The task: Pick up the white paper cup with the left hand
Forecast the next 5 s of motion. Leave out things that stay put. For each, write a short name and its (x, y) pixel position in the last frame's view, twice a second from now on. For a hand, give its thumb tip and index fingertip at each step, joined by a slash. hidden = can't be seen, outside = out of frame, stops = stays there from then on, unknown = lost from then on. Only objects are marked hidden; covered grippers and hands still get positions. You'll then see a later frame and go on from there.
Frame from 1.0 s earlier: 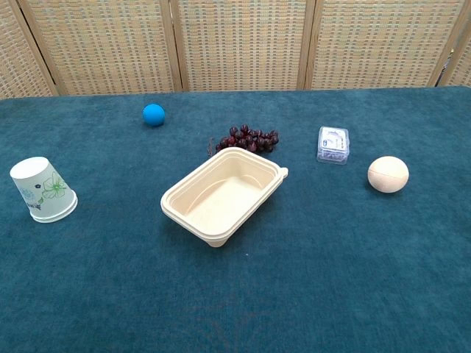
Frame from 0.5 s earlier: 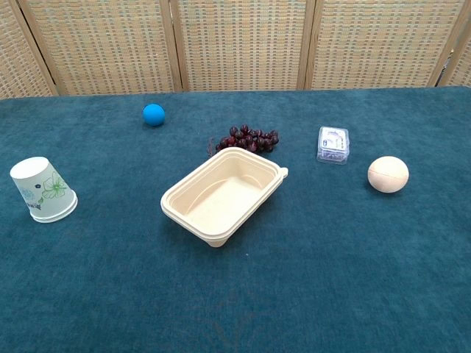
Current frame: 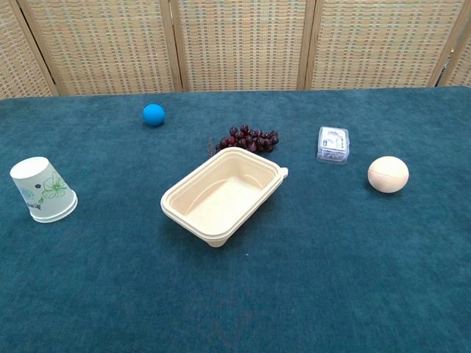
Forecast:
left robot hand: outside outside (0, 157)/(24, 122) (5, 171)/(36, 134) (12, 177)/(41, 143) (20, 183)/(47, 152) (22, 185)/(46, 157) (21, 185)/(44, 157) (22, 185)/(44, 157) (21, 180)/(41, 154) (21, 180)/(42, 154)

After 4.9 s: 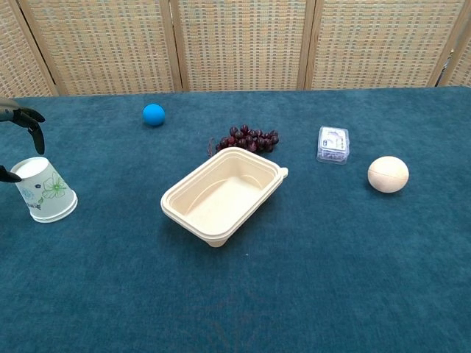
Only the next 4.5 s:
white paper cup with green flower: (44, 188) (44, 188) (44, 188) (43, 183) (38, 161) (15, 113) (3, 134) (1, 174) (3, 194) (3, 197)
left robot hand: (21, 179)/(42, 154) (22, 182)/(42, 156) (23, 182)/(42, 158) (23, 176)/(40, 153) (16, 153)/(32, 129) outside outside outside outside outside

